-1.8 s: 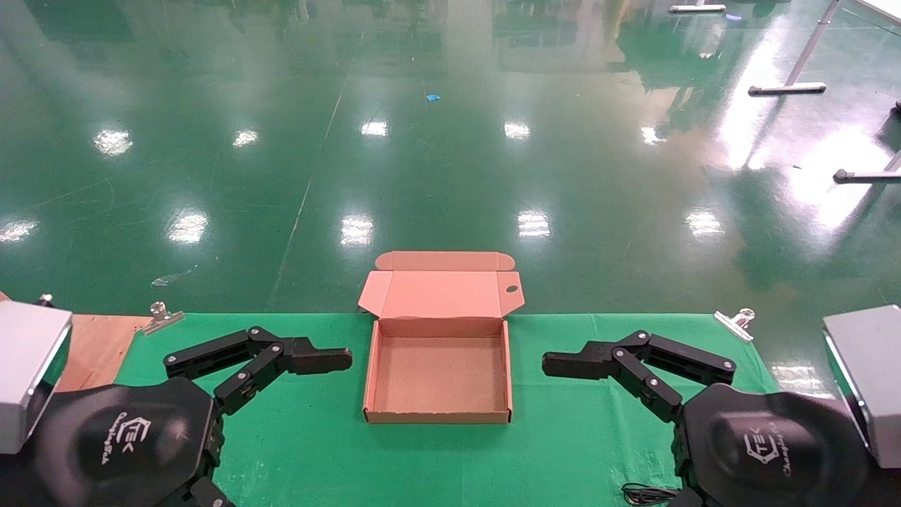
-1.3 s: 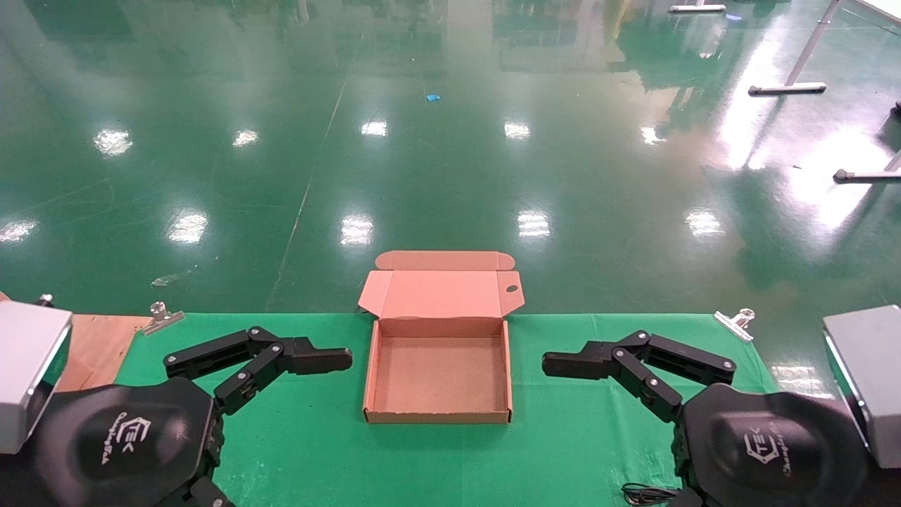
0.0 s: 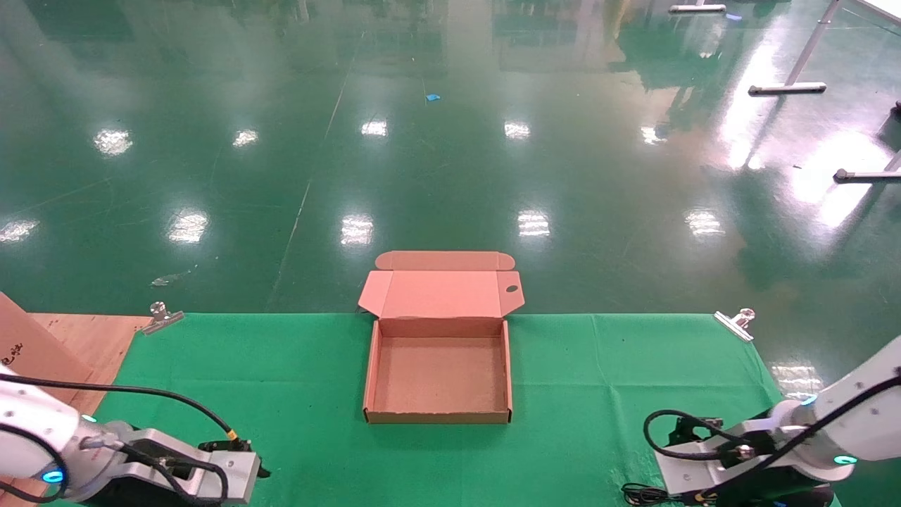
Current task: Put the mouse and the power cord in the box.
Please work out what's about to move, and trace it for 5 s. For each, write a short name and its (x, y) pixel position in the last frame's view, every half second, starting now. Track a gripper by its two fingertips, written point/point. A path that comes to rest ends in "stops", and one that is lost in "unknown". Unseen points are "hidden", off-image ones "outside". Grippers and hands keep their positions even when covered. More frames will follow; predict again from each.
black wired mouse: (650, 497) (650, 497) (650, 497) (650, 497) (650, 497) (648, 497) (627, 402) (592, 314) (535, 275) (584, 333) (599, 367)
bundled black power cord: hidden hidden hidden hidden hidden hidden hidden (295, 290) (353, 218) (383, 241) (411, 306)
robot's left gripper: outside/(273, 483) outside/(277, 481) outside/(256, 489) outside/(252, 498) outside outside (251, 453)/(255, 443) (298, 289)/(301, 278) (337, 232)/(341, 221) (389, 245)/(390, 235) (433, 301)/(432, 293)
robot's right gripper: outside/(670, 472) outside/(664, 470) outside/(668, 472) outside/(668, 476) outside/(670, 494) (670, 506)/(666, 496) (645, 417)/(643, 412) (592, 273)/(590, 268) (547, 229)/(545, 223) (557, 276)/(555, 271) (584, 321)/(583, 316)

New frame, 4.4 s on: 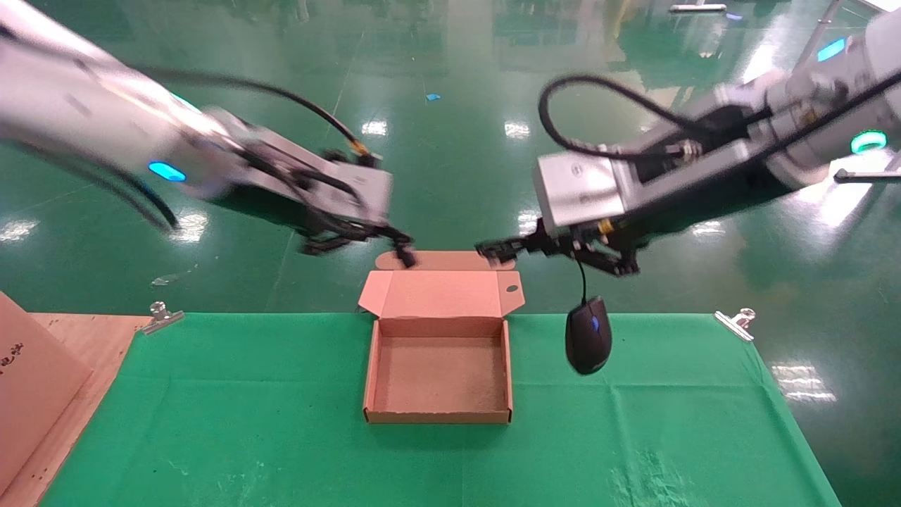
black wired mouse: (581, 327) (596, 360) (593, 379) (560, 377) (528, 374) (485, 377) (444, 386) (441, 397) stops
bundled black power cord: (377, 228) (405, 293) (425, 337) (432, 349) (439, 361) (444, 366) stops
robot's left gripper: (373, 240)/(376, 230) (428, 287)/(427, 278) (452, 343)/(450, 334) (460, 350)/(458, 339) (446, 331)/(440, 305) (377, 356)/(368, 306) (332, 381)/(321, 324) (336, 384)/(324, 328) (341, 383)/(328, 326) (358, 378)/(342, 317) (363, 383)/(347, 312)
robot's right gripper: (550, 264)/(549, 259) (581, 316)/(580, 312) (589, 330)/(588, 325) (572, 336)/(571, 332) (515, 327)/(514, 322) (447, 341)/(446, 337) (432, 353)/(431, 349) (450, 374)/(449, 370) (448, 389)/(446, 373) (435, 443)/(440, 401) (433, 464)/(448, 400)

